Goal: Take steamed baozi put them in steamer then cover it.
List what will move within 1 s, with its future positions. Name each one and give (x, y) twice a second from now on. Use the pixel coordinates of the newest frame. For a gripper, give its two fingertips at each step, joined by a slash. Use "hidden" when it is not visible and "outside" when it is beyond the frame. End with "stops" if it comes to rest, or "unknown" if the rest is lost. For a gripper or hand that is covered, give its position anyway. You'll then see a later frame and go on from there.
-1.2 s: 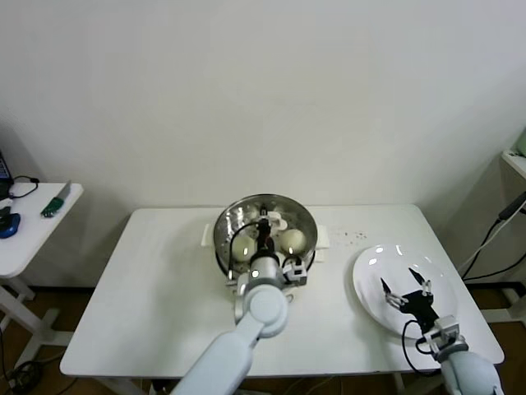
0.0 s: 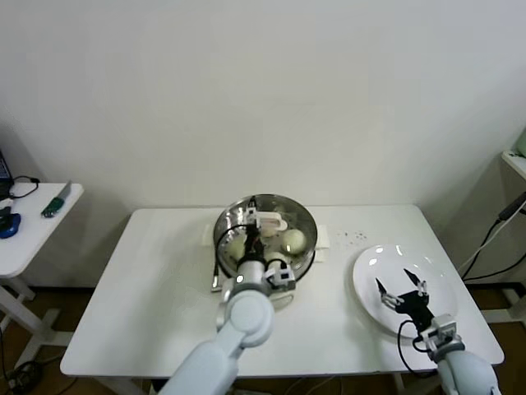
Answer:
robot's left gripper: (252, 200)/(256, 220) (236, 207)/(246, 231) (165, 224)/(194, 242)
robot's right gripper: (407, 271)/(378, 280) (406, 264)/(377, 271) (403, 262)/(373, 269)

